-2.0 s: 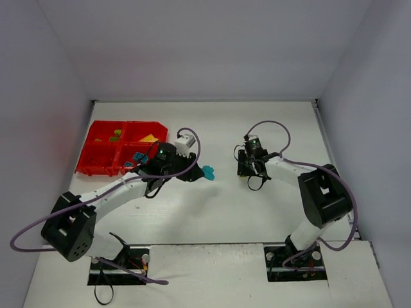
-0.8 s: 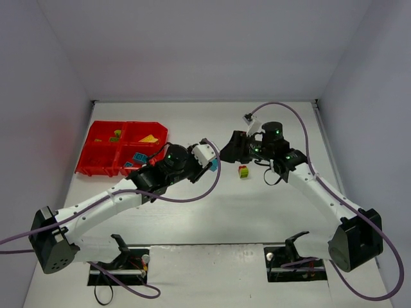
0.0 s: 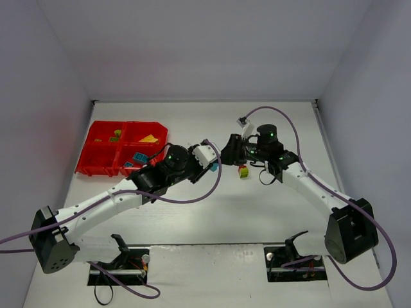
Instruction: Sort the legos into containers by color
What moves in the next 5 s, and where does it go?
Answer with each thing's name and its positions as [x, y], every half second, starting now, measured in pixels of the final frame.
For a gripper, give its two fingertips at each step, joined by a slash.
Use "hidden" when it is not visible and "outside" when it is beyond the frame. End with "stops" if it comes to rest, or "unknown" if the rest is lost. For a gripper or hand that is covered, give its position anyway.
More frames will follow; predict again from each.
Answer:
long blue lego brick: [213, 166] [213, 169] [208, 172] [178, 155] hidden [141, 162] [146, 165] stops
small blue lego brick: [217, 163] [217, 165] [224, 159] [227, 158] [226, 159] [210, 159] [173, 156] hidden [152, 162] stops
left gripper: [212, 168]/[210, 162] [212, 170]/[210, 164] [207, 173]/[205, 168] [177, 158]/[177, 153] [143, 152]/[143, 147] [144, 159]/[142, 151] [136, 147]/[127, 121] [133, 154]/[120, 127] [137, 154]/[124, 128] [141, 156]/[128, 128] [144, 156]/[131, 128]
right gripper: [219, 157]/[221, 164] [218, 159]/[220, 166] [223, 156]/[225, 161] [226, 156]/[229, 160] [225, 157]/[228, 162] [209, 157]/[212, 162] [172, 154]/[174, 159] [144, 158]/[149, 162] [154, 141]/[163, 160] [208, 165]/[222, 169] [232, 175]/[248, 176]

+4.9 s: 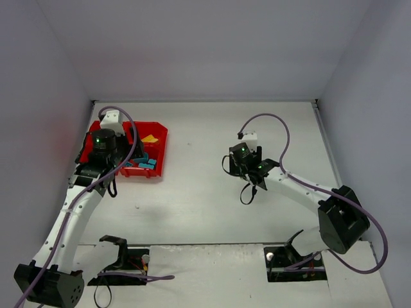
red lego brick: hidden hidden hidden hidden hidden hidden [212, 160] [212, 162] [210, 162] [193, 157] hidden
lime green lego brick: hidden hidden hidden hidden hidden hidden [216, 163] [216, 164] [215, 165] [210, 173] [214, 176]
left gripper: [144, 156]/[131, 128] [145, 156]/[133, 128] [146, 157]/[134, 128] [147, 158]/[135, 128] [155, 158]/[144, 131] [182, 155]/[175, 141] [206, 156]/[201, 151] [215, 165]/[211, 159] [212, 164]/[210, 159] [194, 159]/[191, 154] [130, 151]/[124, 146]
right gripper: [231, 175]/[248, 176] [233, 177]/[249, 177] [235, 178]/[249, 178] [237, 176]/[248, 176] [233, 175]/[244, 174] [222, 170]/[230, 166] [213, 168]/[220, 161] [213, 169]/[220, 162] [212, 170]/[219, 163] [208, 178]/[214, 170] [211, 180]/[218, 173]

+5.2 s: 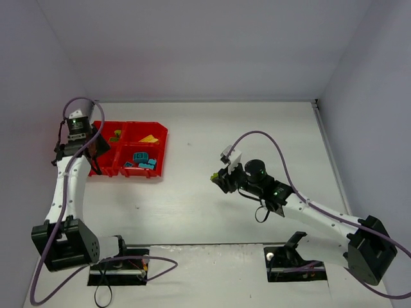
lime green lego brick: [216, 176] [215, 172] [213, 161] [207, 165] [211, 153] [207, 162] [206, 164] [206, 164] [205, 164] [201, 163] [174, 149]
left gripper: [110, 148]/[103, 144] [118, 146]/[110, 159] [141, 134]/[135, 142] [182, 150]/[175, 149] [192, 165]/[181, 155] [200, 168]/[193, 154] [207, 175]/[202, 159] [207, 177]/[202, 162] [207, 176]/[203, 164] [202, 173]/[198, 163] [176, 158]/[171, 150]
right gripper: [213, 180]/[220, 174] [212, 176]/[220, 169] [210, 165]/[217, 158] [204, 169]/[211, 160] [208, 156]/[215, 148] [206, 166]/[211, 155] [205, 169]/[209, 158] [205, 169]/[209, 158] [205, 170]/[207, 158] [210, 164]/[213, 152] [226, 150]/[236, 145]

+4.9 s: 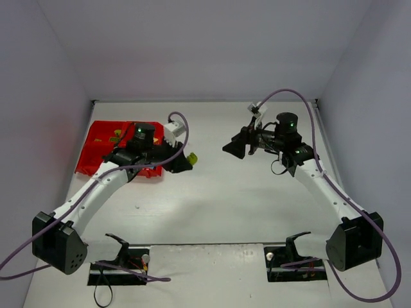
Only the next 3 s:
lime green lego brick: [191, 159] [132, 126] [115, 133] [114, 138] stops
left gripper: [193, 168]/[188, 160] [135, 135]/[130, 126] [121, 128]/[114, 124] [116, 129]/[110, 121] [117, 153]/[102, 145] [120, 175]/[100, 169] [129, 182]/[111, 176]
right gripper: [223, 149]/[232, 139] [235, 153]/[244, 160] [238, 154]/[247, 165] [241, 151]/[250, 164] [253, 150]/[259, 167] [263, 151]/[267, 171] [267, 153]/[270, 174]

